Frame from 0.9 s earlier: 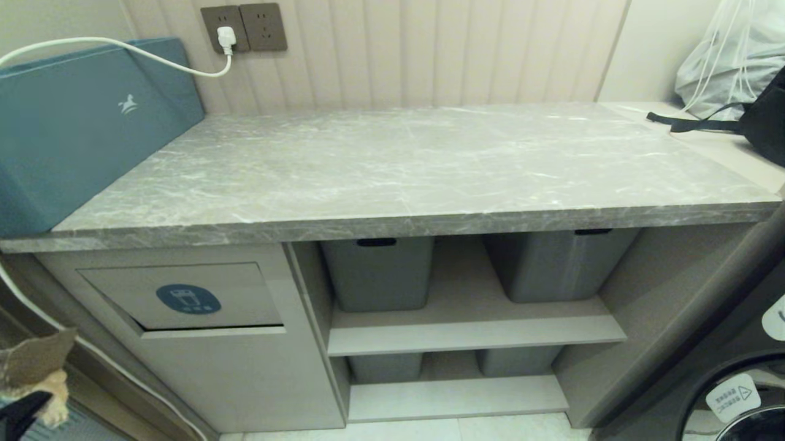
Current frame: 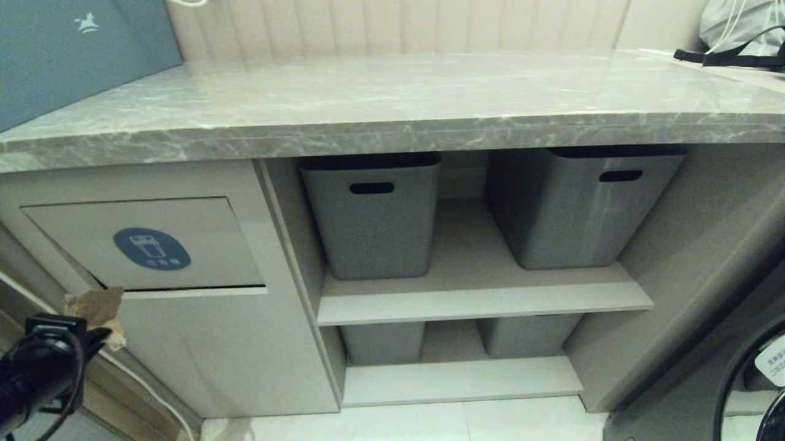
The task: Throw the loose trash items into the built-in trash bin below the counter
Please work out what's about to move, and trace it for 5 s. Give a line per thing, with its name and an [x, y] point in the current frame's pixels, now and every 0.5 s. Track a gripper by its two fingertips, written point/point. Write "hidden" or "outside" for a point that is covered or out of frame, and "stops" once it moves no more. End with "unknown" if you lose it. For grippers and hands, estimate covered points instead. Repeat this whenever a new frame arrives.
crumpled brown paper: [98, 318] [155, 279] [201, 252] [217, 243] hidden hidden hidden hidden hidden hidden hidden
trash bin flap with blue label: [148, 245] [149, 234] [151, 224] [152, 219] [151, 222] [152, 220] [155, 212] [156, 209] [156, 209] [157, 207] [154, 214]
robot's left gripper: [105, 331]/[105, 329] [178, 286]/[178, 284] [217, 256]/[217, 254] [231, 249]/[231, 247] [226, 247]/[226, 246] [228, 250]/[227, 249] [224, 232]/[223, 231] [220, 230]/[219, 228] [227, 229]/[224, 224] [236, 242]/[220, 212] [242, 246]/[222, 206]

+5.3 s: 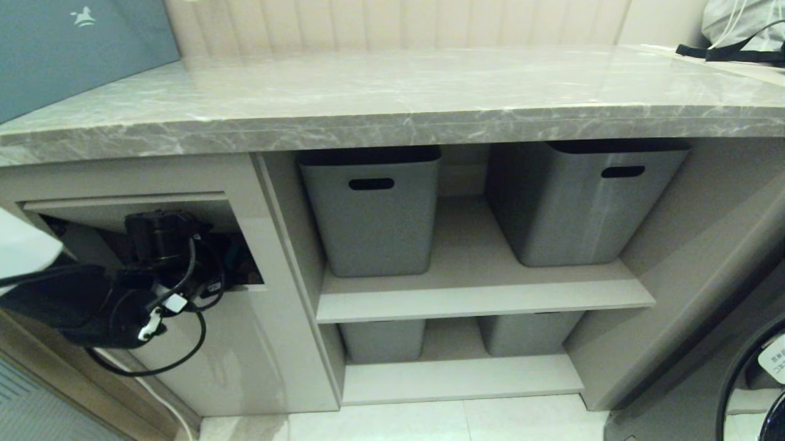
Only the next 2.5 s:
trash bin flap with blue label: [152, 219] [147, 240] stops
robot's left gripper: [230, 268]/[210, 224] [161, 273]/[147, 238] [98, 293]/[100, 291] outside outside outside

